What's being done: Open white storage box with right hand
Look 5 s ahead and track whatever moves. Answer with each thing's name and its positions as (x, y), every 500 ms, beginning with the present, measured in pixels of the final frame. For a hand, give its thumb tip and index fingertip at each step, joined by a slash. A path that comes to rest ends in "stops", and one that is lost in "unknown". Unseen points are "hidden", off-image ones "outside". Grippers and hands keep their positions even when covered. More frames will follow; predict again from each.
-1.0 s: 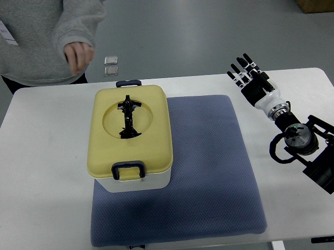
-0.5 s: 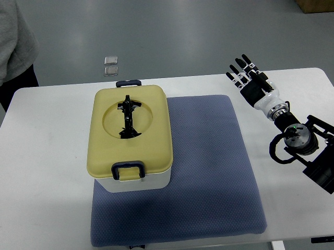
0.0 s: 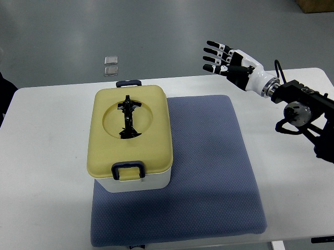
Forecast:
yellow box lid with black handle: (130, 130) (130, 130) (130, 130) (130, 130) (130, 131) (132, 129) (161, 116) (230, 90) (264, 117) (220, 138) (217, 145)
right white and black robot hand: (204, 67)/(207, 42) (185, 87)/(154, 52) (159, 102)/(117, 79) (145, 110)/(107, 93) (139, 113)/(116, 106) (135, 107)/(118, 109) (159, 91)/(143, 93) (234, 67)/(219, 69) (267, 97)/(254, 98) (227, 122)/(211, 120) (225, 134)/(196, 116)

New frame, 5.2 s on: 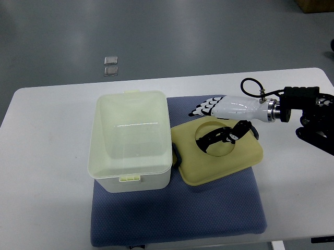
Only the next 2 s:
right white and black robot hand: (225, 139)/(189, 115) (230, 90)/(220, 45) (255, 39)/(246, 20) (228, 43)/(233, 35) (204, 65)/(207, 43)

